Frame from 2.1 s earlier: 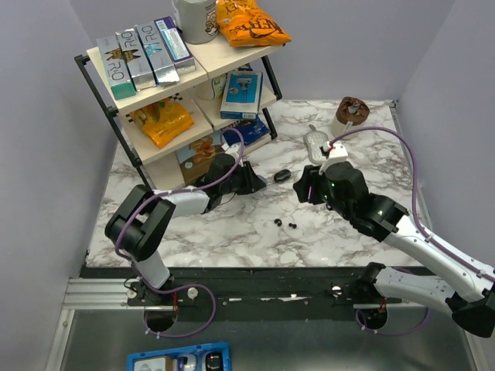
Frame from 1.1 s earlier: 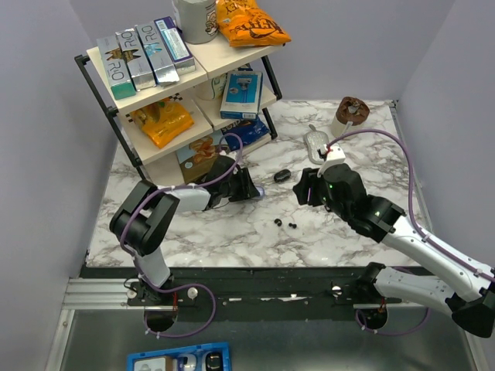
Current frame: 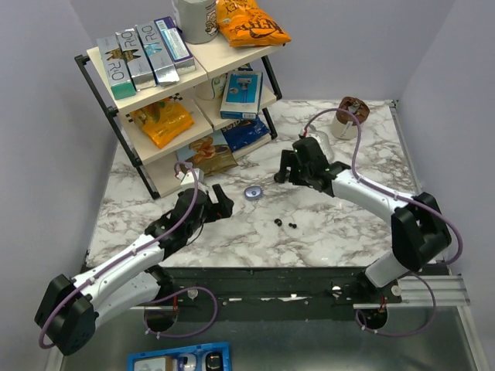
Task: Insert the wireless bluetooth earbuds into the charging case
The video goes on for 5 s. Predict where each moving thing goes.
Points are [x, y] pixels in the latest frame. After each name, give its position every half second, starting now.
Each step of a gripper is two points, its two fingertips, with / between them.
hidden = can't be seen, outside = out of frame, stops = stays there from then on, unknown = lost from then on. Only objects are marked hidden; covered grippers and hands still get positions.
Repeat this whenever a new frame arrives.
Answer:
black earbud charging case: [282, 175] [282, 176] [280, 177] [264, 195] [246, 212] hidden hidden hidden [210, 211] [213, 210] hidden
robot's left gripper: [210, 205]/[232, 201] [204, 203]/[226, 196] [200, 203]/[221, 195] [198, 205]/[219, 197] [192, 195]/[215, 189] [186, 197]/[209, 192] [188, 204]/[214, 200] [198, 206]/[221, 208] [192, 202]/[210, 203] [199, 205]/[213, 206] [213, 212]/[228, 214]
robot's right gripper: [280, 176]/[301, 178] [277, 173]/[296, 180] [273, 172]/[289, 179] [284, 180]/[295, 183] [260, 202]/[262, 201] [248, 211]/[258, 203] [239, 207]/[253, 198] [268, 208]/[284, 200] [275, 212]/[290, 204] stops

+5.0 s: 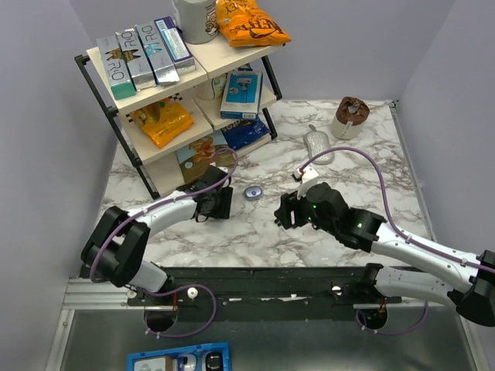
black earbud charging case: hidden hidden hidden [232, 202] [234, 201] hidden hidden hidden hidden hidden [207, 206]
robot's left gripper: [213, 212]/[228, 214] [224, 213]/[230, 214] [219, 204]/[240, 206] [221, 198]/[236, 196] [230, 198]/[239, 197] [226, 199]/[235, 198] [219, 200]/[227, 202] [220, 201]/[222, 201] [193, 206]/[211, 206] [198, 199]/[215, 196] [206, 204]/[213, 203]
robot's right gripper: [275, 212]/[291, 204] [278, 212]/[294, 204] [279, 212]/[295, 204] [280, 211]/[296, 203] [280, 211]/[297, 203] [281, 211]/[297, 203] [287, 209]/[304, 202] [295, 205]/[313, 199] stops

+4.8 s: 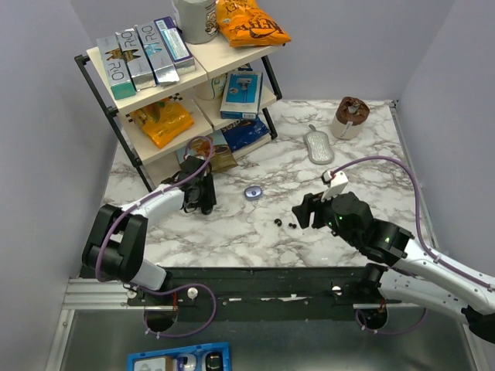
black earbud charging case: [207, 206] hidden hidden hidden hidden hidden hidden hidden hidden [235, 213] [235, 213]
robot's left gripper: [202, 203]/[215, 201] [205, 205]/[213, 203] [205, 198]/[215, 198] [214, 195]/[222, 195] [220, 201]/[227, 203] [225, 202]/[232, 204] [231, 206]/[238, 209] [241, 205]/[254, 209] [192, 203]/[211, 202] [178, 212]/[197, 207] [168, 220]/[186, 212]
robot's right gripper: [293, 207]/[311, 201] [292, 207]/[310, 201] [292, 207]/[310, 200] [296, 205]/[313, 199] [305, 208]/[324, 202] [309, 207]/[329, 201] [311, 206]/[331, 200] [312, 205]/[332, 200] [299, 208]/[317, 202] [246, 207]/[265, 199] [225, 210]/[243, 203]

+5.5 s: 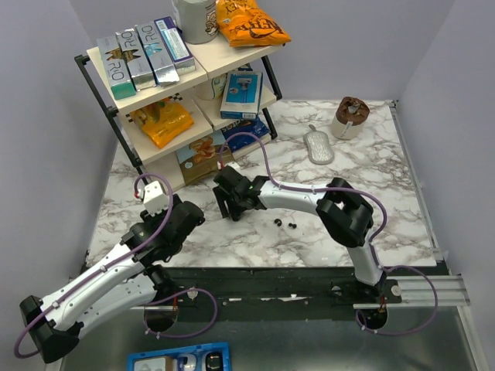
black earbud charging case: [235, 213] [248, 217] [253, 220] [260, 218] [265, 208] stops
robot's left gripper: [167, 221]/[184, 211] [170, 221]/[187, 212] [192, 215]/[209, 210] [216, 194]/[236, 201] [233, 190]/[252, 214] [254, 190]/[272, 219] [257, 185]/[276, 213] [261, 186]/[279, 212] stops
robot's right gripper: [224, 213]/[242, 206] [238, 216]/[247, 213] [245, 216]/[248, 214] [256, 212]/[253, 214] [261, 199]/[257, 202] [260, 194]/[257, 197] [260, 194]/[257, 197] [261, 194]/[257, 197] [261, 195]/[257, 198] stops

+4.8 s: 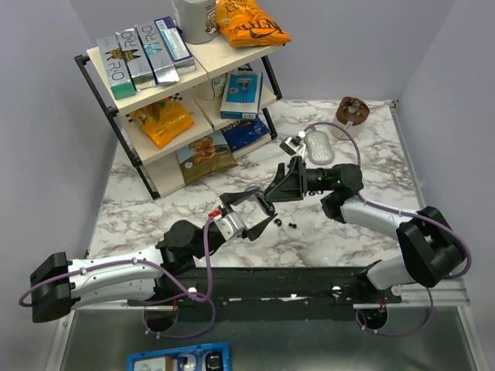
robot's left gripper: [263, 190]/[277, 212] [258, 191]/[272, 213] [261, 194]/[275, 215] [266, 197]/[278, 218] [266, 197]/[279, 218] [264, 198]/[277, 218] [262, 198]/[275, 219] [261, 197]/[275, 217] [259, 197]/[272, 217] [256, 196]/[271, 216] [247, 191]/[267, 216]
robot's right gripper: [266, 197]/[258, 199] [259, 181]/[262, 180] [274, 185]/[287, 178] [269, 201]/[283, 190] [267, 206]/[281, 194] [267, 205]/[282, 193] [270, 202]/[285, 191] [274, 201]/[290, 190] [266, 203]/[276, 195] [266, 201]/[266, 201] [274, 199]/[274, 199]

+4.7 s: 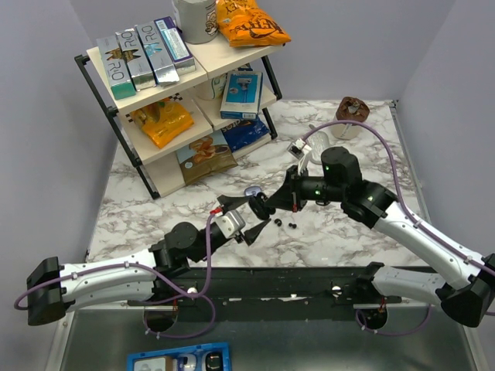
black earbud charging case: [261, 206] [277, 202] [284, 201] [279, 203] [276, 206] [275, 207] [275, 208] [262, 207] [248, 204] stops
robot's left gripper: [255, 195]/[270, 217] [245, 191]/[264, 216] [261, 198]/[264, 219] [275, 204]/[274, 225] [276, 202]/[277, 221] [280, 209]/[280, 219] [279, 211]/[279, 217] [273, 208]/[275, 214] [253, 206]/[256, 212] stops
robot's right gripper: [267, 202]/[267, 202] [279, 191]/[279, 191] [292, 191]/[292, 191] [283, 197]/[283, 197] [280, 200]/[280, 200] [279, 200]/[279, 200] [278, 202]/[280, 199] [279, 193]/[291, 174] [291, 206]/[303, 202] [290, 221]/[298, 218] [286, 222]/[295, 218]

